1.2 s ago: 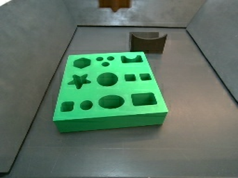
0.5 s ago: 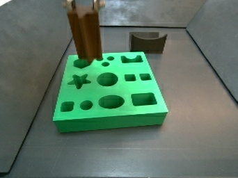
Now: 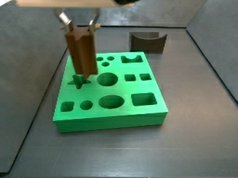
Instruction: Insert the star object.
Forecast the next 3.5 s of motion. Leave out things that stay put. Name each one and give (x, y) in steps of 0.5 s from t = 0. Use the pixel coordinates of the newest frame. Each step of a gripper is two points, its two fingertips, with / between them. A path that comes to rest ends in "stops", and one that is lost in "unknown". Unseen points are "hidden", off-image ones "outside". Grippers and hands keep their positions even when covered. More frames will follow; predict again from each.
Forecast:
brown star peg: (82, 52) (74, 60) (72, 62) (73, 63) (74, 65) (76, 69) (76, 75) (75, 78)
robot gripper: (72, 38)/(93, 38) (64, 46)/(84, 45) (62, 50)/(82, 49) (62, 50)/(82, 49) (63, 51)/(83, 50) (67, 57)/(86, 56) (65, 64)/(85, 63) (65, 68)/(84, 66)

